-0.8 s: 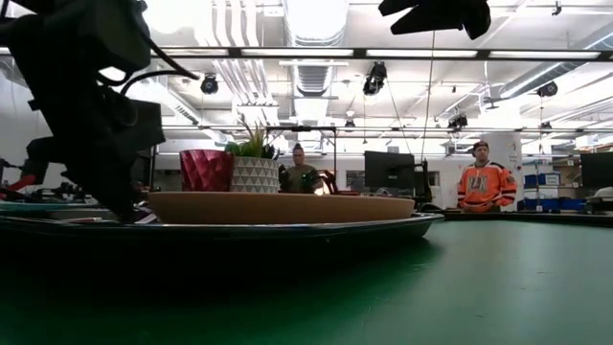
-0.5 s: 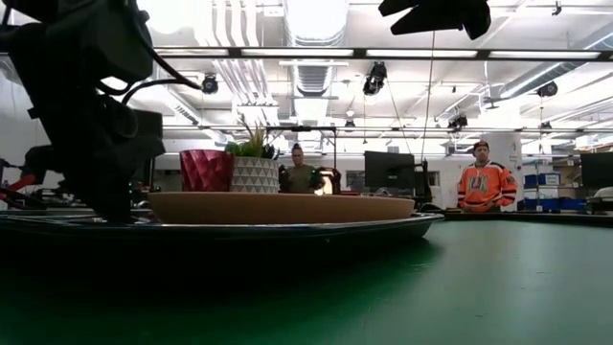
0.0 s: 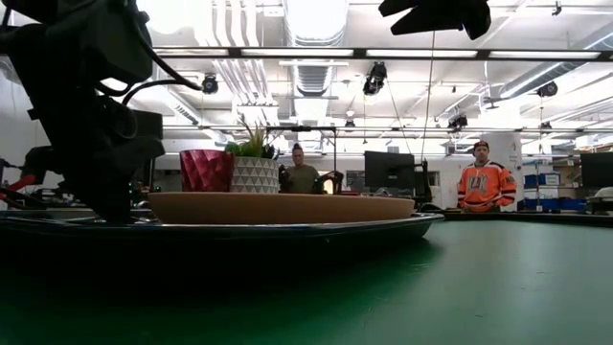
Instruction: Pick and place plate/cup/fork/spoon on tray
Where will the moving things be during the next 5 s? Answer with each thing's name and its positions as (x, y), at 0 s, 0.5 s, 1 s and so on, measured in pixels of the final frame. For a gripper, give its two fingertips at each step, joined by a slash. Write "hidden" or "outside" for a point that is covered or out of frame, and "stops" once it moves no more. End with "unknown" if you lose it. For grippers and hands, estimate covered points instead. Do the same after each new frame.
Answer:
robot's left gripper: (123, 227)/(124, 228) (119, 225)/(123, 225) (140, 159)/(143, 157) (155, 8)/(147, 3) (142, 35)/(136, 31) (127, 54)/(121, 50) (127, 56)/(121, 52) (135, 63)/(130, 60) (139, 71)/(135, 68) (141, 80)/(137, 78) (142, 90)/(138, 89)
robot's right gripper: (378, 12)/(391, 28) (378, 13)/(390, 28) (380, 15)/(392, 29) (404, 65)/(403, 69) (408, 69)/(406, 77) (448, 65)/(444, 73) (472, 54)/(467, 60) (487, 49)/(481, 54) (494, 48)/(482, 57) (492, 52)/(480, 64) (492, 52)/(480, 64)

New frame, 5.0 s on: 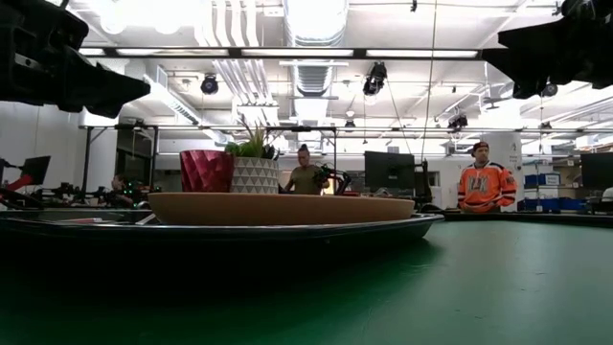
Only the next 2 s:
robot's left gripper: (142, 90)/(138, 89) (143, 101)/(139, 100) (144, 110)/(139, 109) (144, 120)/(139, 119) (143, 127)/(139, 127)

